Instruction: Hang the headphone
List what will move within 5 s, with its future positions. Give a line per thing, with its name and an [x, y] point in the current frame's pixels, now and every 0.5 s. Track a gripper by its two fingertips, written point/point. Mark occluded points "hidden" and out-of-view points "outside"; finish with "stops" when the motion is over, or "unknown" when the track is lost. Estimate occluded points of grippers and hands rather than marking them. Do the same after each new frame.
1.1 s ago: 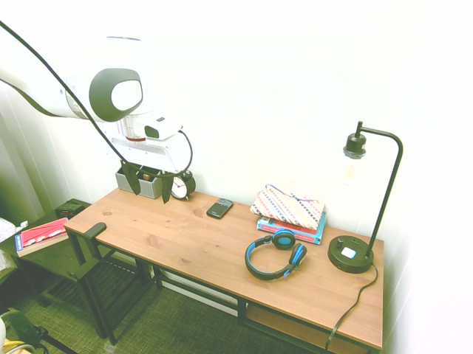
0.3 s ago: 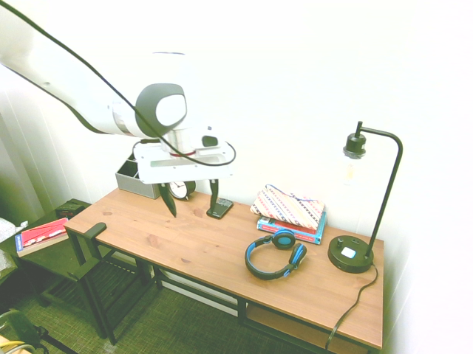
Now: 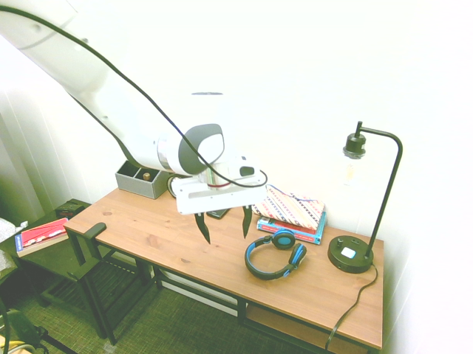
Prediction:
black and blue headphones: [276, 254] [276, 254] [276, 254] [276, 254] [273, 253] [221, 244] [150, 232] [100, 244] [63, 273] [74, 276] [81, 274]
gripper: [248, 238]/[216, 243] [260, 252]/[231, 255] [261, 256]/[236, 259] [256, 259]/[241, 260] [249, 260]/[248, 260] [213, 215]/[213, 215] [141, 211]/[141, 211] [43, 239]/[43, 239] [55, 257]/[55, 257] [67, 262]/[67, 262] [73, 261]/[73, 261]

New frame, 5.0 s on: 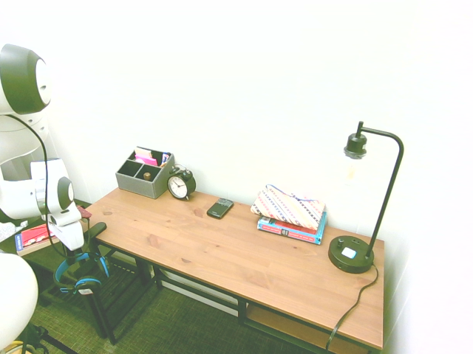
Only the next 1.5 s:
black and blue headphones: [81, 274] [88, 278] [95, 280] [92, 285]
gripper: [73, 261]/[73, 261] [78, 257]/[76, 255] [75, 227]/[63, 224] [126, 179]/[101, 175]

